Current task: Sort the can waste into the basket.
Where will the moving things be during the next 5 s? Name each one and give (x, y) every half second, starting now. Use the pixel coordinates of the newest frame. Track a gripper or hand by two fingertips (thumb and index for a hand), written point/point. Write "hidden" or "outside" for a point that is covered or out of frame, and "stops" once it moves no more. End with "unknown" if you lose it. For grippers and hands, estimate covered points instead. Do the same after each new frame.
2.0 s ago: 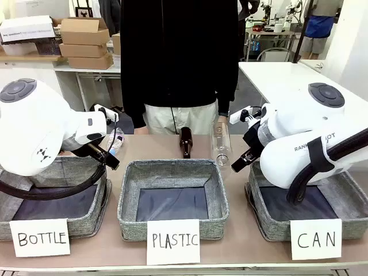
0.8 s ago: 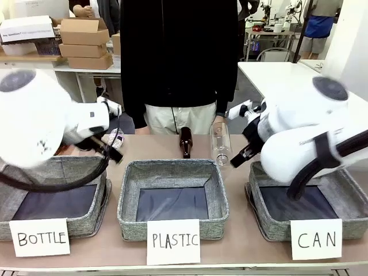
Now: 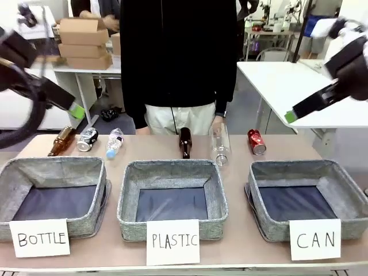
large clear plastic bottle: (221, 144) (218, 137) (205, 104) (193, 72) (180, 18) (175, 82) (171, 179) (172, 199) stops
hand on the left: (149, 139)/(144, 144) (150, 138)/(145, 144) (149, 138)/(144, 144) (148, 138)/(143, 144) (146, 138)/(141, 144) (142, 136)/(137, 141) (137, 133)/(133, 138) (137, 133)/(133, 137) (138, 137)/(133, 142) (133, 138)/(129, 143) (135, 138)/(130, 144)
hand on the right: (212, 132)/(218, 137) (208, 122)/(216, 130) (205, 94)/(207, 102) (202, 66)/(199, 75) (179, 15)/(183, 22) (170, 73)/(177, 83) (168, 162)/(175, 178) (172, 162)/(184, 180) (201, 119)/(204, 123) (203, 133)/(208, 136) (201, 133)/(207, 137)
robot's left gripper: (81, 114)/(56, 104) (67, 92)/(55, 106) (37, 64)/(44, 102) (40, 69)/(44, 105) (37, 70)/(41, 105) (39, 72)/(41, 106) (60, 101)/(37, 111) (77, 118)/(53, 120) (94, 121)/(72, 121) (98, 129)/(78, 127) (101, 145)/(80, 144)
robot's right gripper: (314, 108)/(288, 118) (309, 111)/(299, 101) (315, 100)/(334, 63) (314, 105)/(332, 68) stops

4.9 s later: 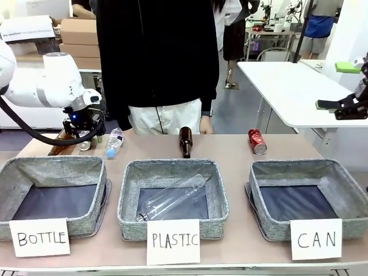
dark brown glass bottle: (186, 142) (186, 142) (186, 142) (186, 142) (179, 90) (179, 25) (179, 25) stops
hand on the left: (133, 139)/(129, 144) (139, 138)/(134, 143) (144, 138)/(139, 143) stops
hand on the right: (201, 133)/(206, 137) (202, 133)/(207, 136) (196, 121)/(197, 125) (182, 138)/(194, 143) (171, 94)/(183, 103) (169, 33)/(181, 28) (169, 32)/(180, 27) (169, 31)/(180, 25) stops
robot's left gripper: (100, 143)/(80, 142) (95, 148)/(92, 147) (97, 146)/(91, 146) (94, 145)/(94, 145) (94, 142)/(93, 142) (96, 124)/(90, 125) (104, 114)/(92, 120) (100, 117)/(81, 126) (97, 127)/(77, 135) (93, 139)/(90, 140) (91, 137)/(89, 138)

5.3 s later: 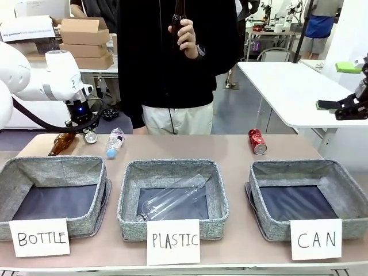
black Pepsi can: (87, 133) (78, 100) (27, 120) (54, 144) (164, 157) (258, 171) (286, 179) (301, 195) (301, 211) stops
hand on the left: (147, 137)/(142, 143) (147, 138)/(142, 144) (147, 137)/(142, 143) (147, 138)/(142, 144) (147, 137)/(142, 143) (148, 137)/(143, 143) (148, 137)/(143, 143) (148, 137)/(143, 143) (148, 137)/(143, 143) (148, 138)/(142, 143) (147, 120)/(144, 125)
robot's left gripper: (93, 136)/(86, 138) (86, 105)/(77, 105) (33, 130)/(26, 128) (25, 148)/(20, 146) (180, 171)/(177, 165) (279, 194)/(276, 185) (313, 202)/(310, 192) (305, 198)/(299, 183) (307, 198)/(297, 174) (280, 195)/(273, 171) (138, 121)/(130, 118)
robot's right gripper: (317, 105)/(335, 68) (317, 105)/(334, 68) (317, 105)/(334, 68) (317, 105)/(334, 68) (319, 105)/(336, 69) outside stops

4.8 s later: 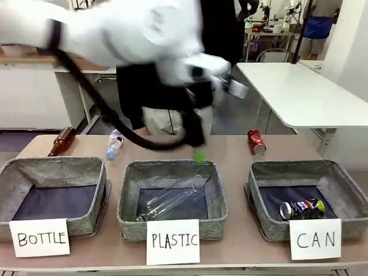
dark brown glass bottle: hidden hidden hidden (135, 43) (54, 172) (64, 201) (68, 201) stops
small water bottle with blue cap: (115, 143) (115, 143) (115, 143) (115, 143) (115, 143) (115, 143) (115, 143) (115, 143) (115, 143) (125, 125) (173, 36)
hand on the left: (147, 138)/(142, 144) (148, 92)/(148, 98) (148, 47)/(153, 51) (132, 41)/(134, 44) (65, 173)/(41, 170) (82, 197)/(57, 196) (126, 153)/(115, 156) (140, 135)/(135, 140) (138, 137)/(130, 141) (135, 126)/(116, 128) (181, 40)/(174, 37)
hand on the right: outside outside outside (193, 61)/(187, 80) (211, 132)/(215, 135) (206, 130)/(209, 134) (202, 133)/(206, 136) (201, 132)/(206, 136) (202, 133)/(208, 137) (205, 134)/(210, 139) (205, 134)/(210, 139)
robot's left gripper: (195, 156)/(189, 142) (43, 88)/(41, 102) outside outside outside stops
robot's right gripper: outside outside outside outside outside (338, 94)/(318, 96) (282, 130)/(264, 139) (278, 131)/(258, 135) (263, 126)/(241, 126) (261, 136)/(241, 136) (264, 141)/(244, 142)

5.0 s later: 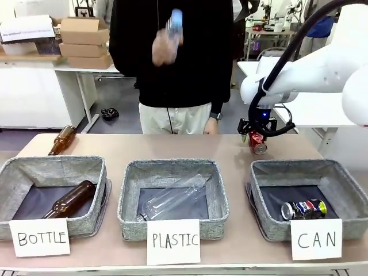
amber glass bottle: (63, 141) (63, 141) (63, 141) (63, 141) (63, 141) (63, 141) (63, 141) (63, 141) (84, 124) (137, 81) (164, 7)
black Pepsi can: (304, 209) (304, 209) (304, 209) (304, 209) (304, 209) (304, 209) (306, 211) (311, 213) stops
red soda can: (258, 142) (258, 142) (258, 142) (258, 141) (276, 125) (324, 170) (307, 189) (287, 200) (281, 201) stops
small water bottle with blue cap: (173, 36) (162, 28) (145, 153) (144, 197) stops
hand on the left: (181, 40)/(174, 37) (170, 25)/(159, 25) (156, 145)/(138, 154) (155, 187)/(136, 200) (154, 97)/(154, 103) (140, 136)/(135, 141) (139, 136)/(134, 141) (112, 135)/(99, 138) (91, 122)/(71, 125) (146, 75)/(137, 86) (161, 1)/(168, 5)
hand on the right: (205, 134)/(210, 139) (205, 134)/(210, 140) (207, 133)/(212, 137) (208, 132)/(212, 135) (202, 133)/(208, 137) (197, 133)/(202, 137) (198, 133)/(203, 137) (198, 133)/(204, 138) (201, 134)/(206, 138) stops
robot's right gripper: (264, 141)/(244, 142) (262, 143)/(244, 143) (258, 145)/(249, 145) (259, 142)/(249, 143) (274, 127)/(264, 130) (319, 173)/(314, 177) (316, 171)/(310, 174) (317, 167)/(306, 170) (304, 154)/(296, 149) (313, 118)/(326, 94) (303, 126)/(309, 106)

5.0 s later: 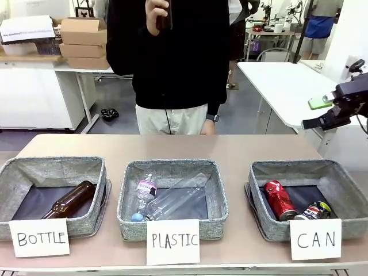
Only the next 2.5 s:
amber glass bottle: (164, 7) (59, 109) (47, 186) (45, 201) stops
hand on the left: (161, 1)/(168, 5) (67, 110)/(48, 105) (53, 187)/(29, 188) (87, 99)/(78, 104) (139, 137)/(134, 142) (132, 140)/(127, 145)

